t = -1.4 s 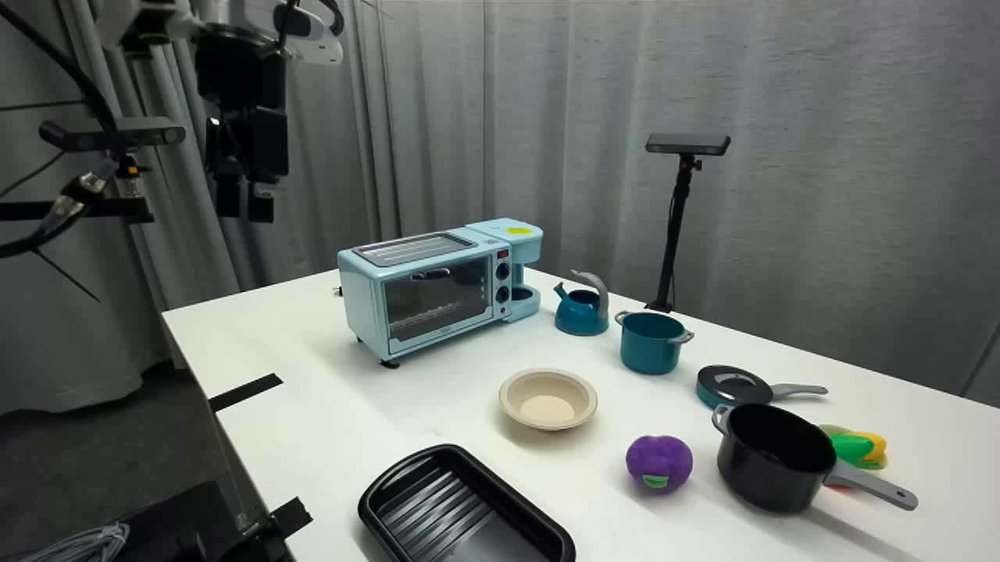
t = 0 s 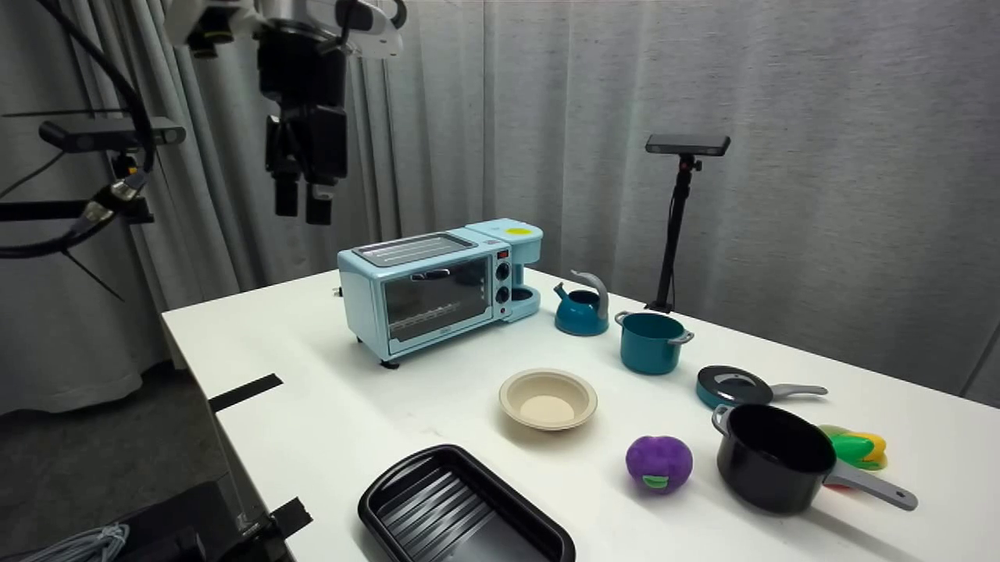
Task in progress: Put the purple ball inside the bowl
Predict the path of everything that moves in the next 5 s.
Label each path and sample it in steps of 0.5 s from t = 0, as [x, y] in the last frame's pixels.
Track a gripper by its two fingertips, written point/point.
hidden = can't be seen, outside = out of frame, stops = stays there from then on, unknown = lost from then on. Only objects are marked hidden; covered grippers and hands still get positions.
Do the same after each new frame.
purple plush ball: [659, 464] [659, 464] [659, 464] [659, 464] [659, 464] [659, 464] [658, 465] [664, 459] [671, 380] [646, 340] [600, 329]
black robot gripper: [286, 214]/[319, 223] [404, 228]/[441, 244] [485, 266]/[523, 291] [548, 317]/[587, 351] [604, 364]/[642, 406] [644, 401]/[680, 448] [652, 446]/[687, 493] [668, 451]/[686, 477] [673, 369]/[690, 394] [648, 329]/[664, 352] [604, 320]/[617, 339]

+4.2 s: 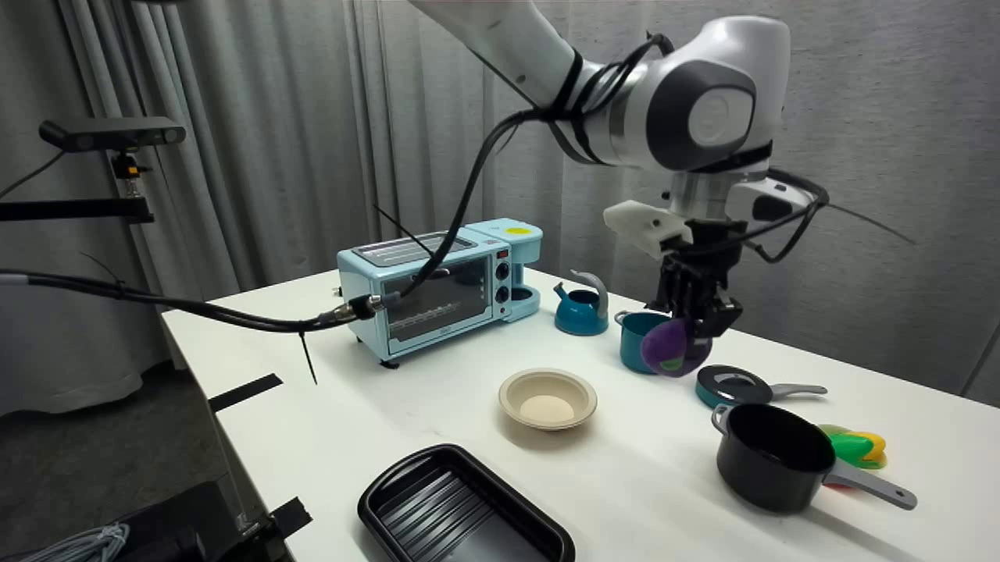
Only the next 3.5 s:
purple plush ball: [673, 347] [628, 335] [582, 324] [548, 334] [544, 366] [543, 389] [545, 400] [547, 403]
black robot gripper: [675, 334]/[692, 359] [630, 325]/[645, 347] [586, 317]/[598, 334] [552, 327]/[563, 343] [548, 359]/[559, 376] [548, 381]/[559, 398] [548, 382]/[565, 406] [547, 376]/[570, 406]

